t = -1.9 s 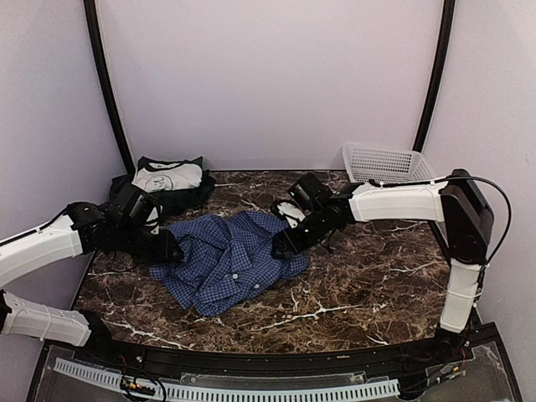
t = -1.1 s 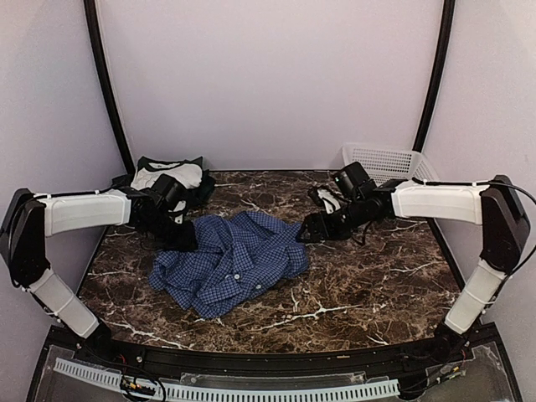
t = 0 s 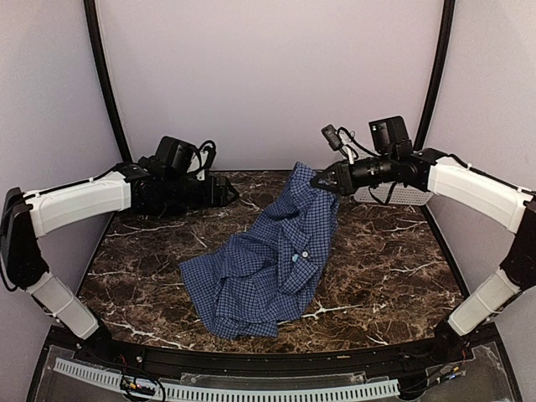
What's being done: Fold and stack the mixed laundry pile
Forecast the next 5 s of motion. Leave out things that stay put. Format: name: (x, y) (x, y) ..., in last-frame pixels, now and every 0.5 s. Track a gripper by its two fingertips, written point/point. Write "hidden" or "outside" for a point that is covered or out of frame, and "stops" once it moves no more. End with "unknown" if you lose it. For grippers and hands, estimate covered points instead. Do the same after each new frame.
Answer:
blue checked shirt: (268, 265) (271, 268) (273, 271) (273, 271) (273, 271) (281, 276) (291, 282) (295, 285) (295, 284) (287, 280) (250, 263)
robot's left gripper: (216, 199)/(239, 197) (244, 221)/(264, 224) (238, 240)/(257, 243) (279, 252)/(291, 256) (299, 260)/(301, 260) (337, 253)/(337, 253) (375, 305)/(386, 323) (243, 201)/(265, 202) (196, 260)/(224, 258) (185, 252)/(186, 252) (146, 240)/(147, 240)
robot's right gripper: (311, 183)/(311, 183) (316, 202)/(316, 202) (327, 200)/(327, 200) (326, 200)/(326, 200) (323, 200)/(323, 200) (358, 181)/(375, 185) (384, 175)/(402, 182) (344, 223)/(363, 224) (333, 249)/(353, 247) (342, 243)/(343, 243) (358, 216)/(359, 216)

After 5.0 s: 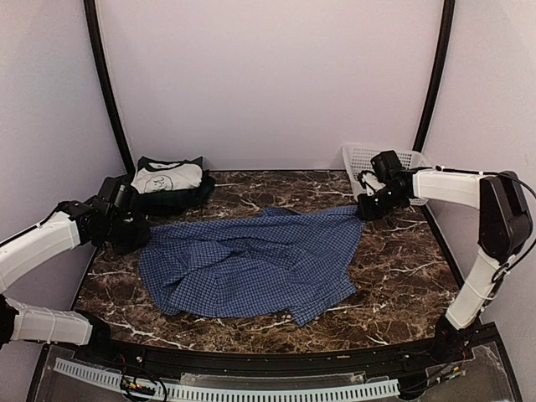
blue checked shirt: (250, 263) (297, 254) (312, 262) (308, 265) (303, 260) (290, 241) (307, 269) (301, 272) (297, 273) (276, 270) (275, 272)
robot's left gripper: (146, 240)/(147, 240) (201, 274)/(202, 274) (246, 318)/(249, 322) (218, 236)/(239, 236) (252, 257)/(254, 257) (263, 230)/(264, 231) (242, 277)/(254, 295) (230, 244)/(252, 249) (235, 255)/(238, 255) (208, 233)/(208, 233) (194, 268)/(195, 269)
robot's right gripper: (358, 216)/(359, 216) (365, 170)/(365, 170) (359, 169)/(359, 169) (361, 177)/(362, 177) (363, 163)/(364, 163) (380, 161)/(380, 161) (380, 190)/(381, 190) (383, 203)/(383, 203) (381, 214)/(381, 214) (370, 225)/(370, 225) (352, 197)/(377, 200)

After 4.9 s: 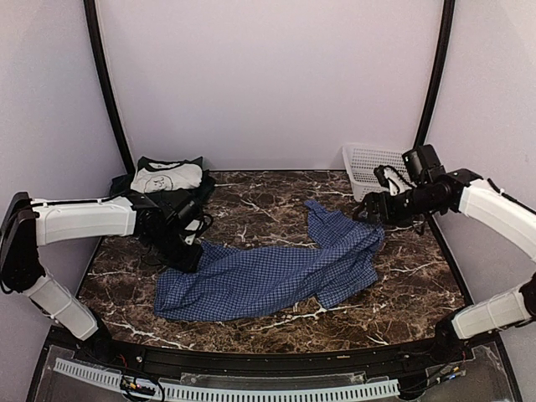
blue checked shirt: (275, 272) (273, 272) (273, 272) (267, 272) (259, 272) (252, 272) (257, 284) stops
robot's left gripper: (194, 269)/(194, 269) (194, 267)/(195, 267) (195, 267)/(195, 267) (196, 264)/(197, 264) (193, 238)/(194, 238) (188, 230)/(188, 230) (189, 231)/(189, 231) (189, 230)/(189, 230) stops
robot's right gripper: (353, 217)/(378, 220) (324, 183)/(346, 182) (307, 214)/(329, 208) (320, 211)/(321, 211) (329, 88)/(330, 88) (253, 298)/(261, 282) (336, 198)/(351, 198) (356, 241)/(372, 250) (350, 237)/(359, 249) (350, 241)/(355, 251) (355, 229)/(357, 234)

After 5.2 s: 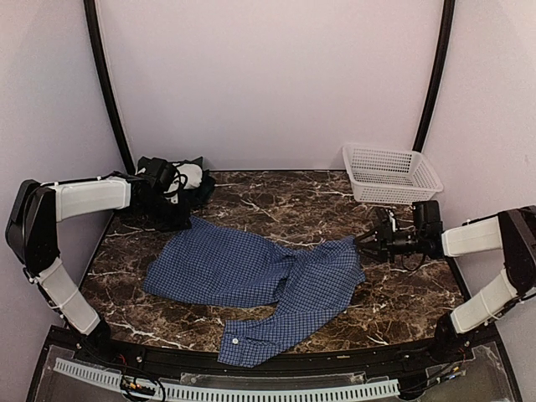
blue checked shirt: (257, 283) (257, 283) (257, 283) (257, 283) (257, 283) (258, 282) (266, 278) (274, 282) (279, 284) (279, 284) (278, 272)
robot's left gripper: (190, 226)/(190, 226) (190, 227)/(190, 226) (190, 227)/(191, 226) (190, 227)/(191, 226) (190, 227)/(191, 227) (187, 228)/(195, 226) (186, 229)/(187, 228) (186, 265)/(196, 262) (174, 232)/(192, 224) (198, 240)/(208, 235) (198, 204)/(198, 204)
robot's right gripper: (354, 241)/(357, 248) (354, 246)/(360, 261) (353, 243)/(355, 249) (347, 257)/(349, 269) (351, 244)/(351, 250) (345, 255)/(346, 257) (366, 235)/(366, 236) (382, 236)/(382, 236) (386, 237)/(386, 237) (385, 238)/(385, 238) (388, 229)/(388, 230)

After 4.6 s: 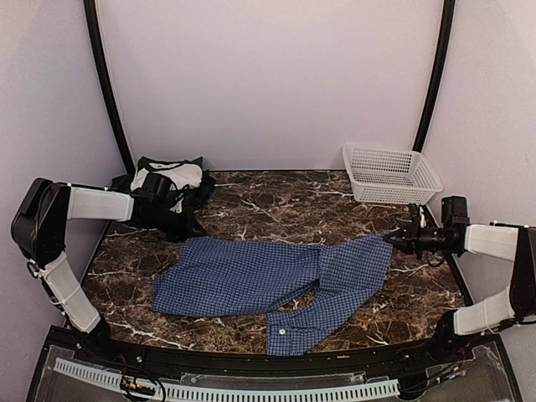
blue checked shirt: (279, 284) (277, 268) (280, 226) (291, 169) (302, 159) (284, 203) (273, 251) (276, 265) stops
robot's left gripper: (205, 235)/(206, 234) (197, 201)/(197, 200) (182, 163)/(183, 163) (159, 81)/(159, 81) (104, 31)/(104, 31) (111, 31)/(111, 30) (183, 159)/(184, 159) (205, 168)/(205, 168) (186, 159)/(202, 156) (183, 157)/(201, 153) (187, 203)/(205, 200)
robot's right gripper: (384, 238)/(385, 238) (390, 223)/(390, 223) (405, 166)/(405, 166) (437, 79)/(437, 79) (496, 27)/(496, 28) (463, 40)/(463, 40) (366, 163)/(366, 163) (341, 165)/(344, 166) (338, 154)/(361, 160) (367, 176)/(390, 184) (370, 186)/(390, 196)

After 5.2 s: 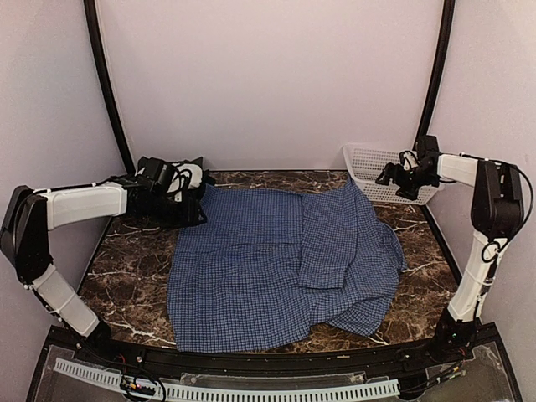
blue checked shirt: (278, 265) (278, 265) (275, 264) (275, 264) (275, 264) (275, 264) (275, 264) (275, 264) (275, 256) stops
robot's left gripper: (190, 224)/(207, 220) (194, 247)/(212, 244) (186, 228)/(203, 226) (284, 272)/(288, 287) (342, 324)/(340, 334) (337, 325)/(334, 338) (331, 320)/(330, 326) (344, 338)/(344, 339) (335, 267)/(336, 268) (311, 240)/(318, 255) (332, 316)/(333, 331)
robot's right gripper: (376, 181)/(395, 192) (370, 180)/(390, 190) (361, 222)/(377, 229) (357, 246)/(368, 250) (339, 231)/(347, 234) (335, 238)/(341, 240) (334, 242)/(339, 243) (334, 243)/(338, 244) (342, 210)/(354, 214) (361, 194)/(374, 198) (367, 206)/(378, 210)

